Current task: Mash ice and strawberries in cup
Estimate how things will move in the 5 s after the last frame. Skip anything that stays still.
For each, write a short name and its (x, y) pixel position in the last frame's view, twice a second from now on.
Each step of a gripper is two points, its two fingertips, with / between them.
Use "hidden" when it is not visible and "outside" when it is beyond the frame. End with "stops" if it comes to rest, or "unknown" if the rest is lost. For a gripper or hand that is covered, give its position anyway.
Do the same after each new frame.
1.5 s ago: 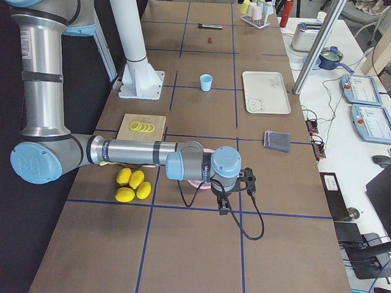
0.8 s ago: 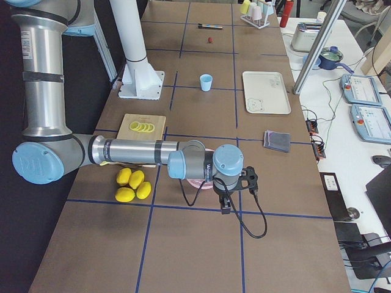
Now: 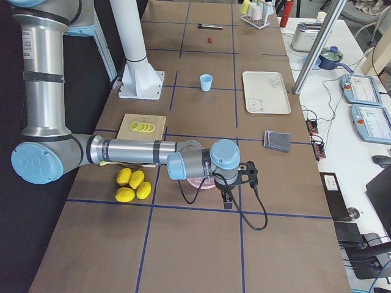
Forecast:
robot's right gripper: (224, 182)/(227, 204) (219, 164)/(221, 183) (208, 156)/(210, 173) (202, 162)/(203, 175) (197, 164)/(198, 175) (195, 165)/(197, 176) (195, 166)/(197, 177) (195, 168)/(197, 178) stops

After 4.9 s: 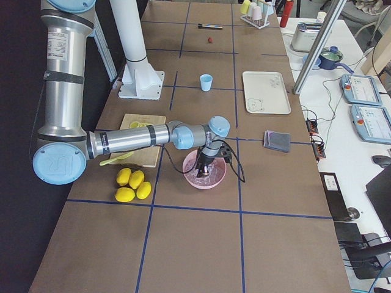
clear ice cube: (202, 176) (207, 167) (212, 159) (219, 147) (230, 123) (222, 97) (214, 84) (209, 77) (206, 74) hidden hidden
robot's right gripper: (197, 169)/(198, 177) (198, 168)/(199, 173) (198, 164)/(198, 168) (216, 144)/(218, 149) (229, 115)/(230, 119) (221, 90)/(222, 94) (208, 76)/(208, 79) (206, 72)/(206, 75) stops

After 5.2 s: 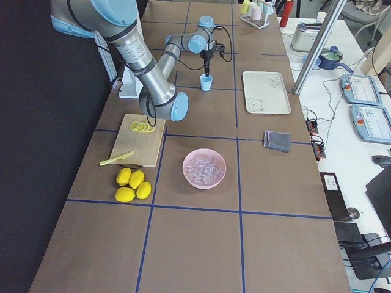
robot's right gripper: (207, 71)/(207, 76) (208, 67)/(207, 76) (212, 65)/(211, 75) (213, 73)/(213, 85) (211, 97)/(212, 110) (210, 126)/(209, 143) (208, 148)/(206, 165) (205, 155)/(202, 171) (203, 156)/(201, 170) (203, 159)/(202, 169) (204, 160)/(203, 168)

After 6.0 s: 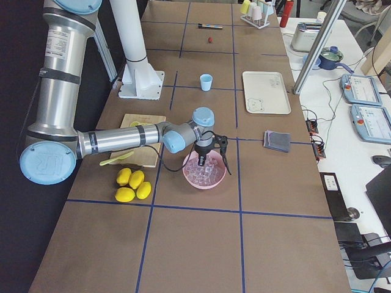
clear ice cube: (201, 165) (208, 136) (216, 107) (216, 87) (214, 70) (211, 73) (208, 75) hidden hidden hidden hidden
robot's right gripper: (203, 160)/(202, 164) (200, 143)/(199, 147) (214, 109)/(214, 113) (217, 79)/(217, 82) (214, 69)/(214, 71) (210, 70)/(210, 73) (208, 74)/(208, 76) (207, 73)/(206, 78) (207, 69)/(206, 78) (210, 66)/(208, 75) (211, 74)/(210, 85)

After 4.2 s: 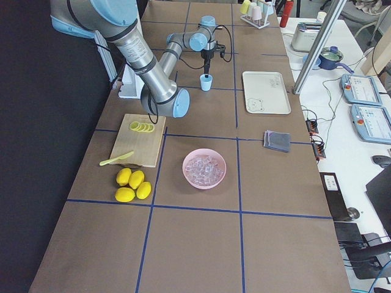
robot's right gripper: (208, 68)/(206, 77) (211, 67)/(210, 77) (210, 80)/(209, 92) (209, 96)/(208, 110) (213, 122)/(211, 138) (216, 141)/(213, 157) (215, 154)/(211, 169) (214, 158)/(211, 172) (212, 161)/(209, 174) (210, 164)/(208, 175) (210, 164)/(208, 175)

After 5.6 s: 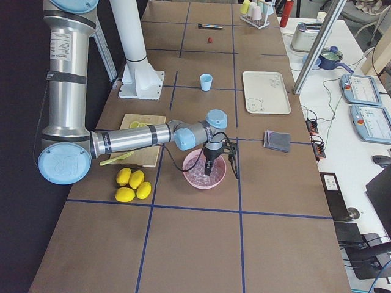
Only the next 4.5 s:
clear ice cube: (207, 174) (208, 170) (211, 154) (215, 134) (220, 108) (216, 91) (212, 76) (210, 75) (209, 74) (207, 76)
robot's right gripper: (210, 164)/(208, 174) (209, 167)/(209, 170) (212, 151)/(211, 155) (218, 128)/(218, 132) (218, 100)/(219, 102) (216, 85)/(216, 88) (213, 74)/(213, 76) (212, 71)/(211, 73) (209, 73)/(209, 75) (208, 74)/(207, 76)

